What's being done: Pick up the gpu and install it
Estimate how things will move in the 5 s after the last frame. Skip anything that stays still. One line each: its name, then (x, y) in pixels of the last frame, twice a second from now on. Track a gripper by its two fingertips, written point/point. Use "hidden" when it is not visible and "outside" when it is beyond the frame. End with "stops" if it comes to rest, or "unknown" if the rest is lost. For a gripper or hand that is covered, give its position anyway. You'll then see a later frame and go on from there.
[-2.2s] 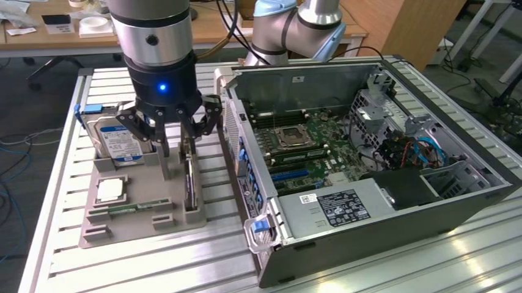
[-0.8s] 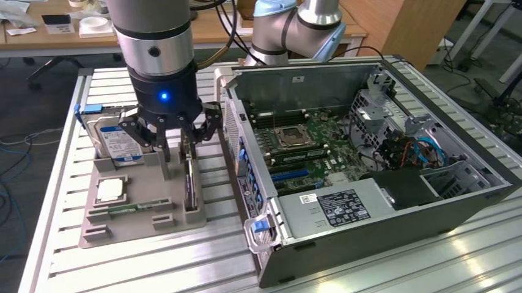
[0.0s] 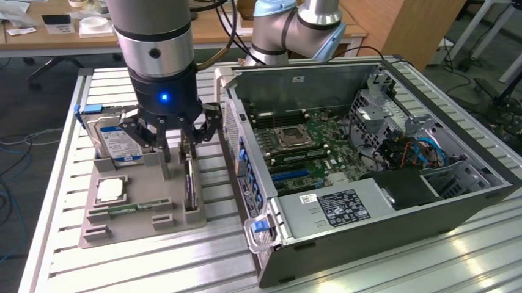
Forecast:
gripper: (193, 156)/(169, 159) (193, 158)/(170, 161) (193, 159)/(170, 162) (193, 160)/(170, 163) (193, 160)/(170, 163) (193, 160)/(170, 163) (194, 162)/(170, 164) (194, 165)/(171, 167) (195, 166)/(172, 169) (195, 168)/(173, 171) (196, 171)/(174, 174)

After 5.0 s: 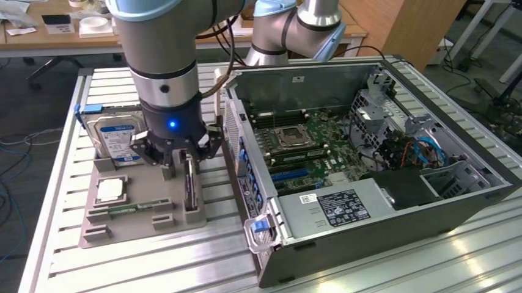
gripper: (196, 171)/(174, 174) (198, 173)/(177, 175) (199, 174)/(177, 177) (199, 175)/(178, 178) (199, 176)/(178, 179) (199, 177)/(178, 179) (199, 176)/(178, 179) (199, 176)/(178, 179) (198, 176)/(179, 179) (196, 177)/(181, 179) (194, 177)/(184, 179)

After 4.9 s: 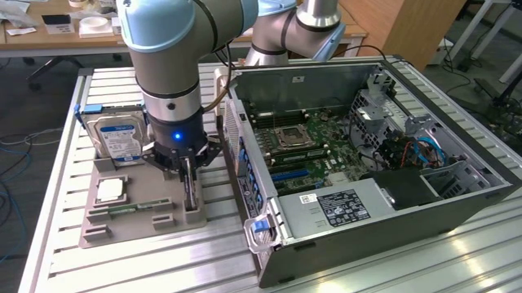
graphics card: (189, 178) (189, 178) (189, 177) (189, 175) (188, 173) (188, 170) (187, 168) (187, 164) (186, 162) (186, 159) (185, 155)
gripper: (195, 177)/(182, 179) (193, 177)/(184, 179) (193, 177)/(184, 179) (193, 177)/(184, 178) (193, 175)/(184, 176) (192, 171)/(183, 173) (192, 167)/(182, 168) (191, 164)/(182, 165) (191, 162)/(181, 163) (191, 159)/(181, 160) (190, 154)/(180, 155)

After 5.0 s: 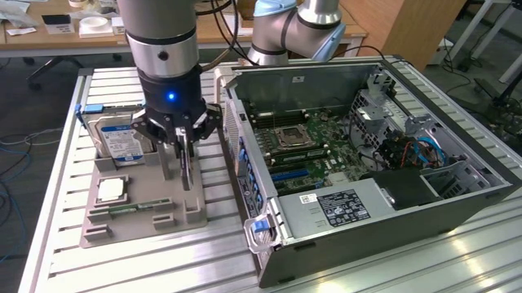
graphics card: (185, 155) (184, 151) (183, 147) (183, 144) (183, 143) (183, 143) (183, 141) (182, 138) (181, 132) (181, 127) (180, 122)
gripper: (190, 154)/(180, 155) (190, 150)/(179, 151) (189, 147)/(179, 148) (189, 144)/(178, 145) (189, 143)/(178, 144) (189, 143)/(178, 144) (189, 142)/(178, 143) (188, 139)/(178, 140) (188, 133)/(177, 134) (187, 128)/(176, 129) (186, 123)/(175, 124)

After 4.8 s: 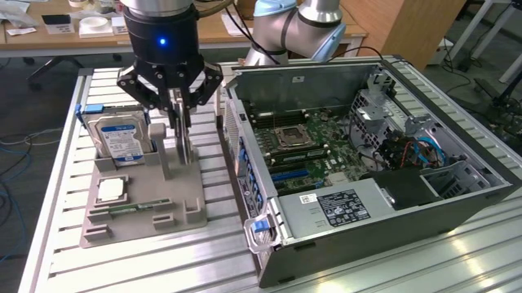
graphics card: (180, 124) (180, 119) (179, 116) (179, 114) (179, 114) (178, 111) (178, 108) (177, 104) stops
gripper: (187, 125)/(175, 126) (186, 121)/(175, 122) (185, 117)/(174, 118) (185, 116)/(174, 117) (185, 116)/(174, 117) (185, 115)/(174, 116) (185, 113)/(173, 113) (184, 108)/(172, 109) (184, 103)/(172, 104) stops

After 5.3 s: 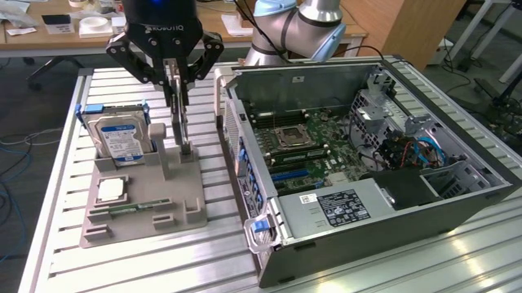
graphics card: (177, 101) (178, 101) (180, 101) (183, 100) (187, 100) (191, 99) (195, 99) (200, 98) (205, 98) (210, 97) (215, 96)
gripper: (184, 102)/(171, 103) (184, 102)/(172, 103) (186, 102)/(174, 103) (188, 102)/(176, 103) (192, 102)/(180, 102) (195, 101)/(183, 102) (199, 101)/(188, 102) (204, 100)/(192, 101) (208, 100)/(197, 100) (213, 99)/(201, 100) (218, 99)/(206, 99)

